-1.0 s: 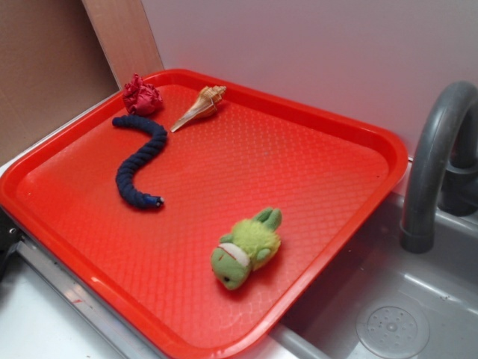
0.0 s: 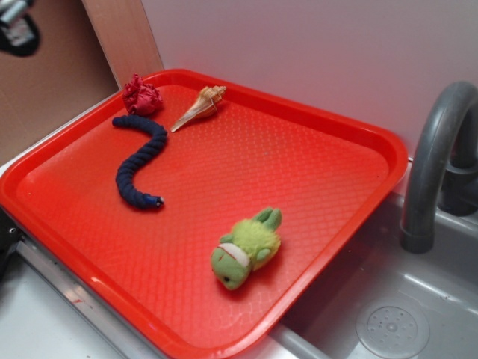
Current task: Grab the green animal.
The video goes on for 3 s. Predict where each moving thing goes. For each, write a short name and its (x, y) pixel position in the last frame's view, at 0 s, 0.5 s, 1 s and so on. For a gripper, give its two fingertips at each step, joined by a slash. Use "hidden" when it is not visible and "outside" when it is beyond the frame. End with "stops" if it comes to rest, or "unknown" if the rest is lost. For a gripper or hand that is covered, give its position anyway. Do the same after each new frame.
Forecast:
green plush animal: (246, 250) (246, 250) (246, 250) (248, 251) (223, 242) (135, 152) (73, 73)
black robot gripper: (0, 39)/(19, 52) (133, 103)/(176, 122) (211, 188)/(258, 210) (234, 226)/(276, 252) (222, 224)/(256, 248) (140, 132)/(170, 151) (81, 49)/(110, 65)

